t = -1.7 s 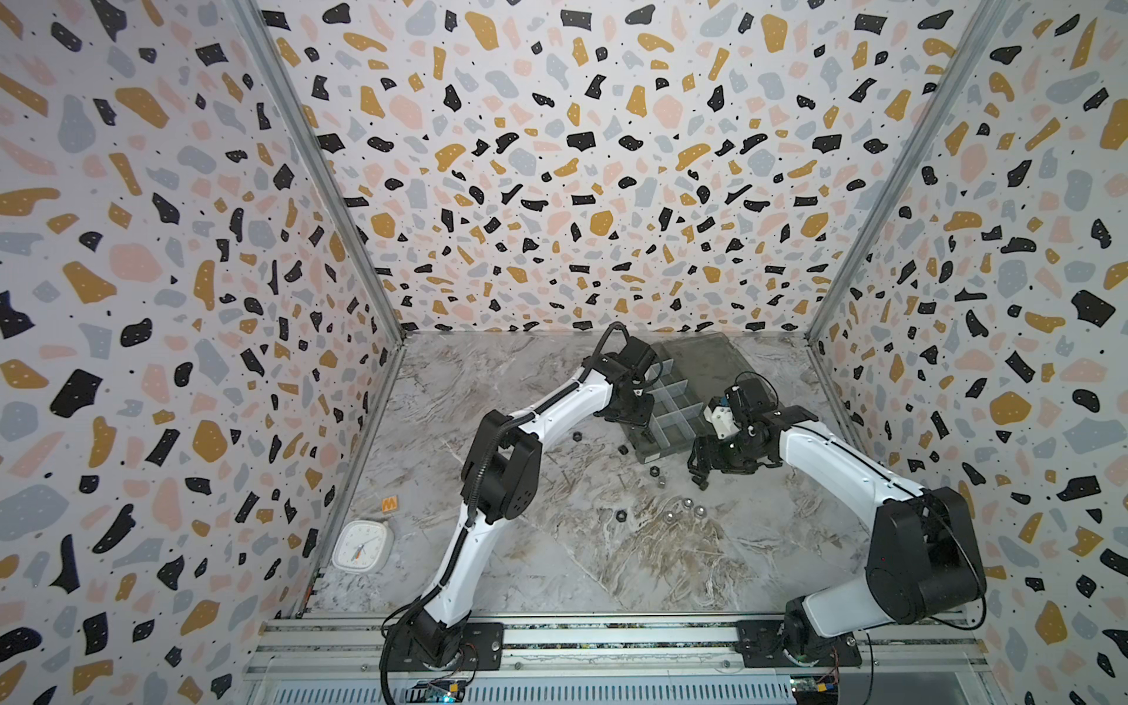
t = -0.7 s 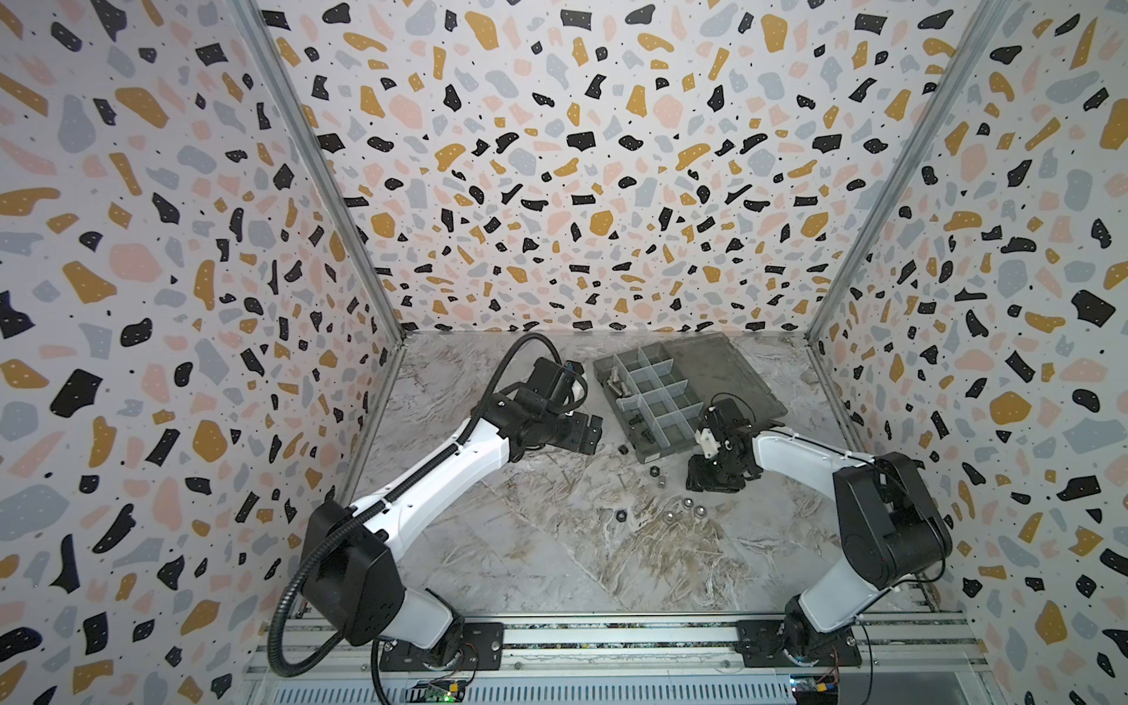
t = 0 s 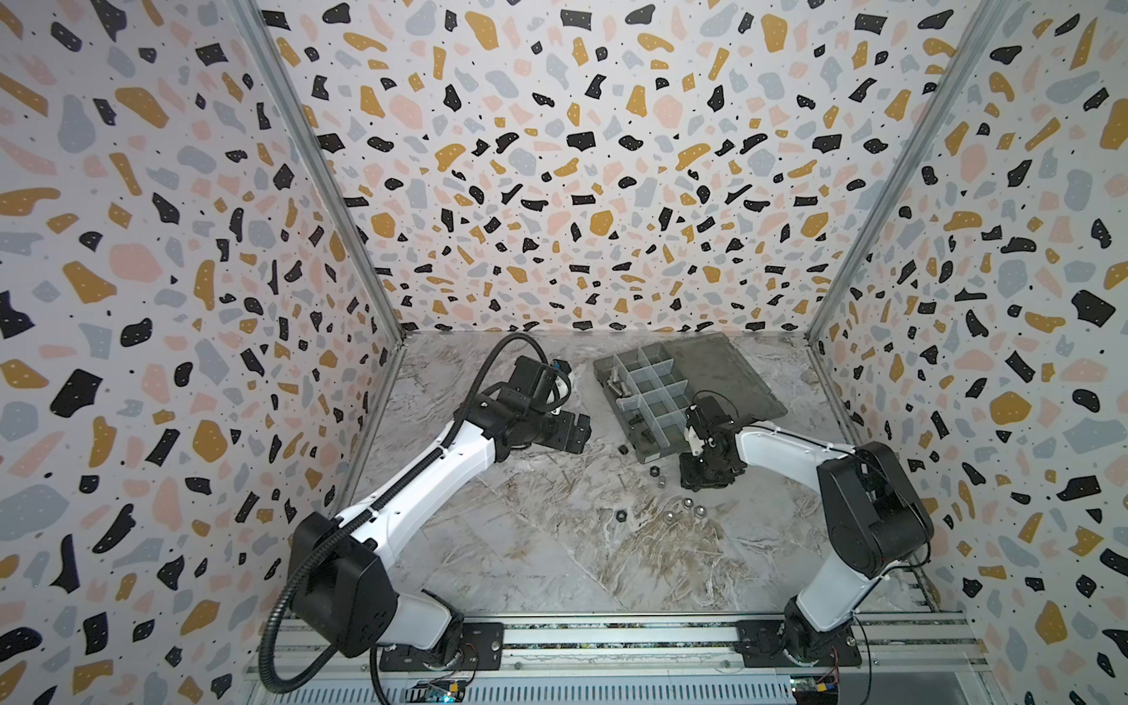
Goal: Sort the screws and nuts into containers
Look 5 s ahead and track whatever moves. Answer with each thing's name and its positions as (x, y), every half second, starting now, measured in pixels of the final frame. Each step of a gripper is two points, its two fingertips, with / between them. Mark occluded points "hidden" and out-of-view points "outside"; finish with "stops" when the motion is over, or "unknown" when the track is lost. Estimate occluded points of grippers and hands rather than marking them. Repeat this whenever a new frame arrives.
black screw: hidden (694, 492) hidden hidden (638, 425) hidden hidden hidden hidden (638, 425) (638, 425)
black screw: hidden hidden (691, 472) (691, 472) (691, 472) (691, 472) (691, 472) (691, 472) (691, 472) hidden (645, 434)
robot's left gripper: (547, 423)/(589, 434) (547, 422)/(588, 433) (546, 419)/(589, 429) (565, 406)/(605, 414) (571, 402)/(611, 410) (615, 426)/(654, 445) (636, 438)/(673, 462) (631, 440)/(667, 467) (614, 433)/(650, 457) (567, 415)/(608, 428) (550, 412)/(592, 423)
robot's right gripper: (682, 485)/(699, 485) (685, 489)/(695, 489) (675, 453)/(685, 453) (647, 431)/(655, 430) (645, 427)/(662, 425) (683, 465)/(702, 463) (686, 471)/(705, 471) (686, 476)/(703, 475) (688, 475)/(698, 474) (657, 427)/(667, 426) (640, 428)/(655, 427)

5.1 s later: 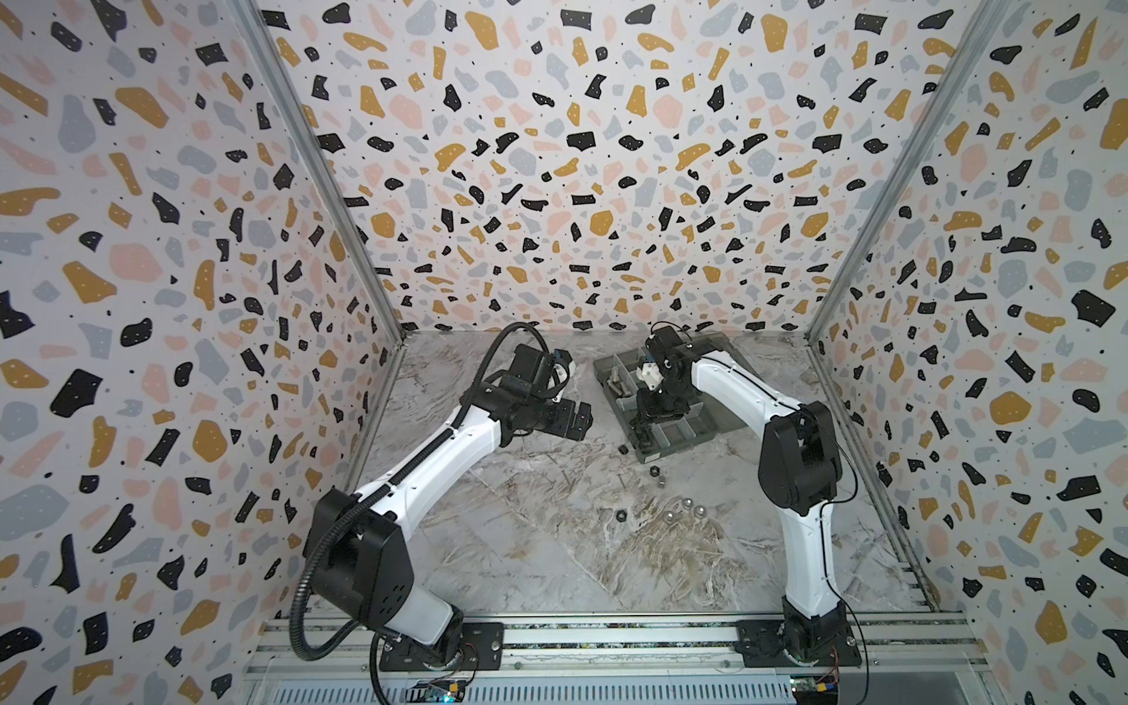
robot's left gripper: (550, 412)/(591, 422) (551, 430)/(589, 440) (613, 427)/(649, 443) (606, 435)/(633, 448) (562, 427)/(593, 437) (555, 433)/(585, 441) (565, 432)/(585, 438) (574, 434)/(580, 435) (601, 403)/(608, 405) (663, 416)/(669, 418) (673, 427)/(679, 429)
robot's right gripper: (638, 423)/(655, 421) (649, 429)/(672, 426) (700, 447)/(727, 448) (704, 449)/(732, 451) (697, 436)/(726, 439) (693, 433)/(722, 436) (691, 427)/(720, 430) (690, 428)/(719, 432) (690, 430)/(719, 434) (701, 437)/(731, 442) (704, 442)/(734, 447)

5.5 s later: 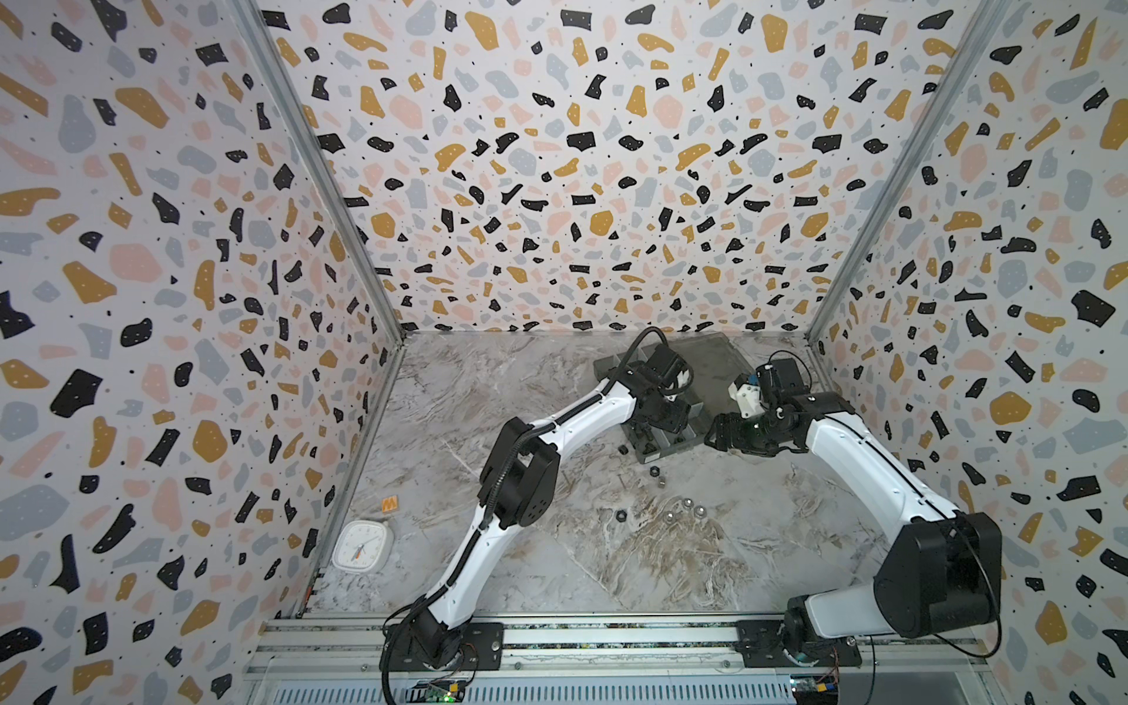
robot's left gripper: (664, 418)/(688, 426) (595, 438)/(619, 446) (593, 441)/(617, 448) (607, 444)/(628, 451) (614, 448)/(631, 453) (621, 448)/(628, 450) (624, 435)/(630, 437) (649, 414)/(656, 416) (678, 418)/(684, 421) (669, 422)/(690, 430) (638, 440)/(660, 449)
robot's right gripper: (705, 441)/(735, 445) (667, 454)/(697, 451) (648, 444)/(676, 441) (653, 433)/(681, 432) (662, 430)/(690, 432) (669, 429)/(698, 430) (674, 429)/(703, 431) (679, 429)/(708, 431) (694, 431)/(724, 434) (699, 436)/(729, 439) (694, 448)/(724, 451)

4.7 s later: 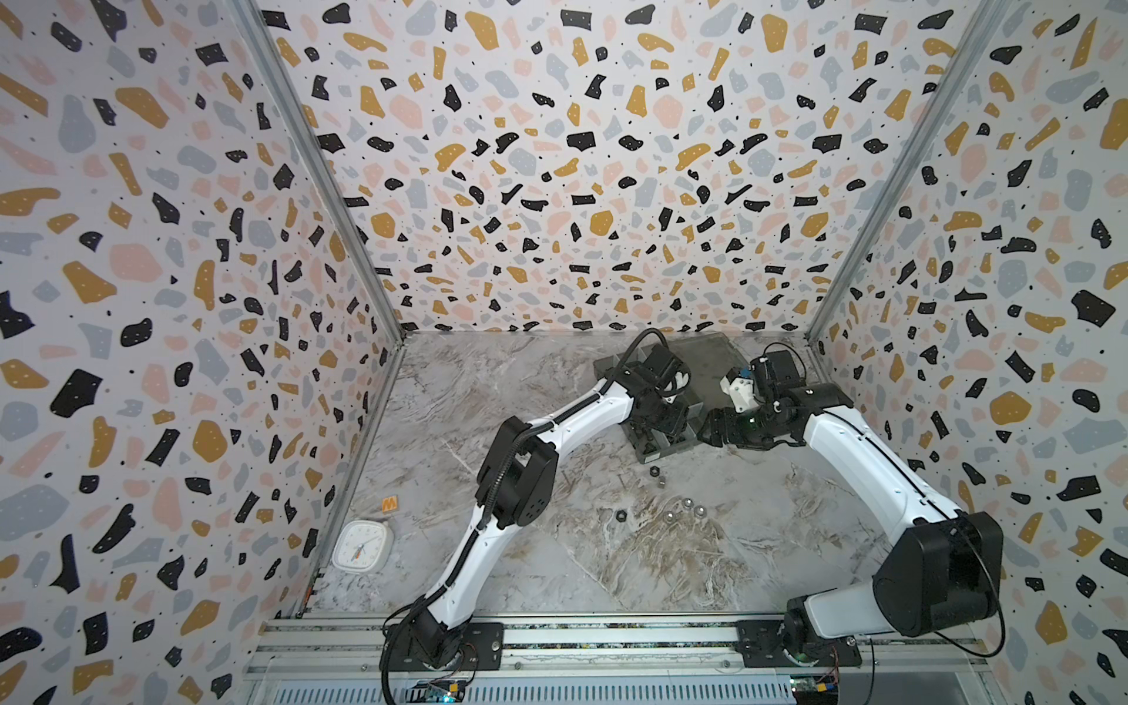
robot's left gripper: (666, 421)/(688, 430) (616, 445)/(642, 455) (567, 421)/(611, 434) (558, 419)/(601, 434) (551, 417)/(595, 433) (559, 419)/(601, 435) (585, 402)/(625, 416) (606, 393)/(645, 407) (603, 396)/(643, 410) (557, 454)/(600, 470) (541, 481)/(582, 493)
robot's right gripper: (699, 437)/(729, 440) (684, 461)/(708, 461) (657, 469)/(678, 466) (639, 473)/(658, 469) (645, 474)/(655, 472) (643, 464)/(652, 463) (657, 423)/(665, 422) (668, 425)/(678, 424) (664, 432)/(681, 430) (642, 483)/(659, 478) (619, 520)/(636, 513)

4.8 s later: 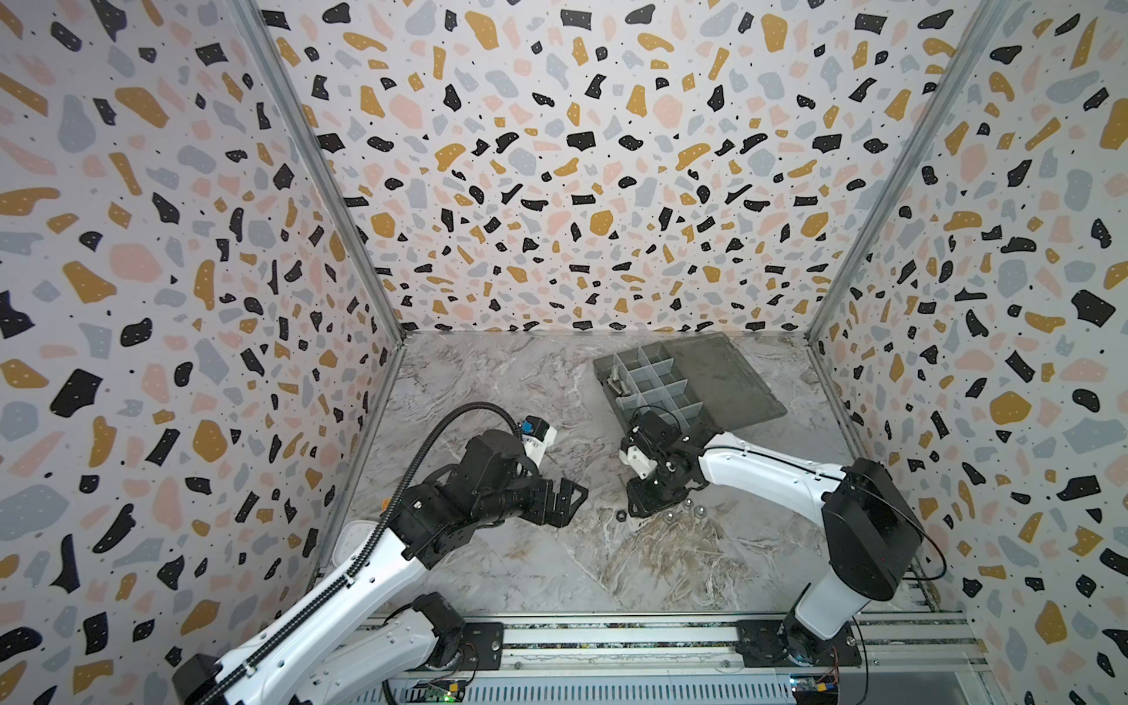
robot's left gripper: (543, 480)/(585, 493) (538, 481)/(579, 495) (535, 484)/(576, 500) (532, 486)/(573, 506) (532, 489)/(573, 509) (555, 456)/(597, 475) (601, 415)/(641, 432) (613, 414)/(652, 430) (605, 414)/(645, 431) (588, 433)/(628, 452) (614, 463)/(651, 491)
robot's right gripper: (630, 513)/(647, 506) (616, 523)/(633, 516) (617, 522)/(634, 516) (615, 518)/(627, 513) (615, 510)/(624, 507) (634, 448)/(643, 446) (662, 422)/(670, 421) (670, 424)/(678, 424) (667, 427)/(686, 426) (670, 491)/(687, 488) (690, 516)/(707, 515)

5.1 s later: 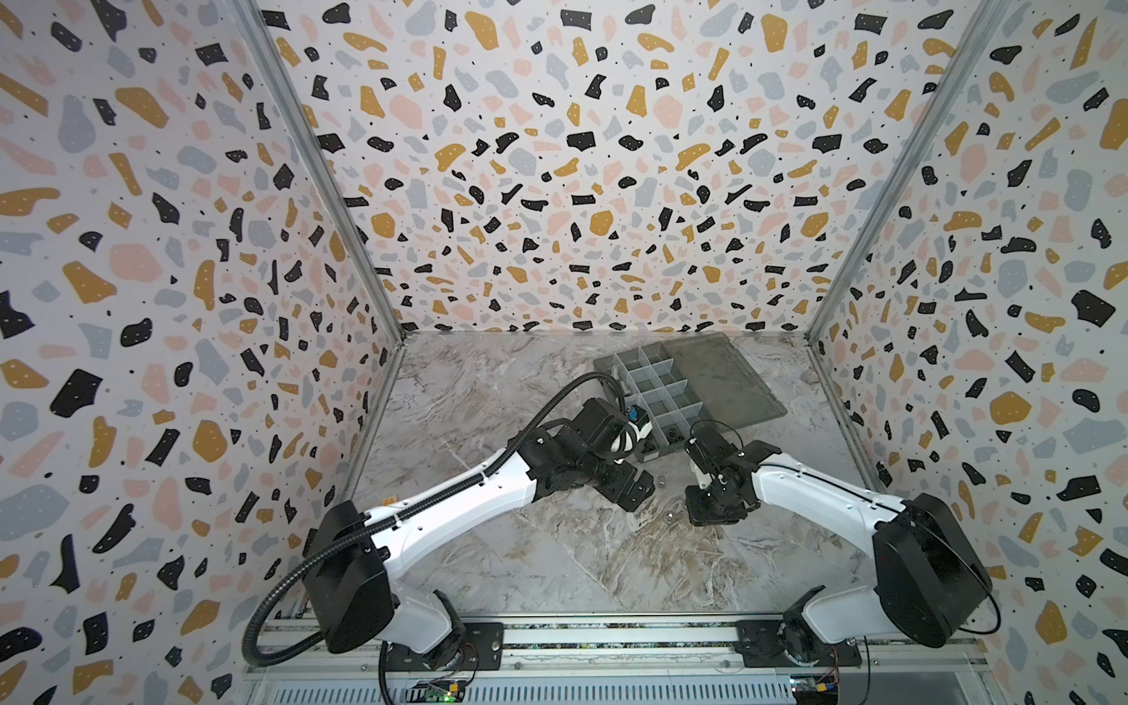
robot's left gripper: (615, 463)/(652, 491) (614, 463)/(651, 492) (612, 462)/(649, 491) (618, 453)/(656, 481) (655, 412)/(692, 440) (643, 407)/(680, 431) (623, 417)/(660, 441) (582, 455)/(620, 480) (564, 465)/(604, 489) stops
robot's right gripper: (692, 519)/(710, 519) (695, 516)/(713, 516) (697, 512)/(708, 512) (691, 468)/(702, 467) (694, 436)/(704, 436) (698, 426)/(708, 427) (690, 421)/(705, 421) (673, 487)/(688, 485) (680, 510)/(696, 508) stops

